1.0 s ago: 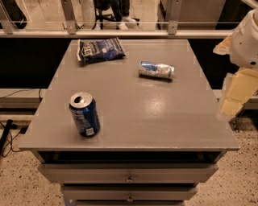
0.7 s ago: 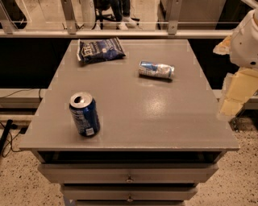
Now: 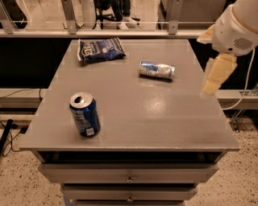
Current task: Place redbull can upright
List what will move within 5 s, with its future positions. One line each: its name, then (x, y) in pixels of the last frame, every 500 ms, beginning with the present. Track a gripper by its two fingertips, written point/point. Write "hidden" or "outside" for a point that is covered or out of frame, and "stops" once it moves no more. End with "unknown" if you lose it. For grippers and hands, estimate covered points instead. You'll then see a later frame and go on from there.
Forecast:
silver and blue Red Bull can: (157, 70) (157, 70) (156, 70) (156, 70) (157, 70) (158, 69) (158, 69) (158, 69) (162, 58) (172, 43) (170, 41)
robot gripper: (205, 96)/(198, 40) (180, 80)/(180, 35) (156, 74)/(163, 39) (150, 77)/(159, 45) (144, 80)/(156, 51) (147, 78)/(155, 60) (149, 76)/(154, 63) (149, 76)/(154, 63) (152, 64)/(157, 51) (161, 48)/(165, 37) (159, 45)/(164, 34)

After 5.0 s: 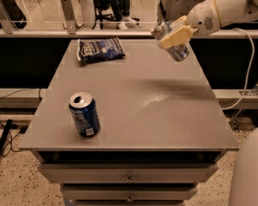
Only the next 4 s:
silver and blue Red Bull can: (170, 41) (177, 38) (183, 35) (183, 51) (180, 61) (184, 67) (186, 70) (187, 70) (188, 71)
robot gripper: (159, 45)/(164, 34) (167, 41)/(172, 30) (175, 37)/(180, 26) (176, 52)/(180, 42) (173, 62)/(177, 52) (177, 67)/(181, 58) (185, 74)/(187, 58) (195, 80)/(194, 57) (204, 86)/(201, 55)

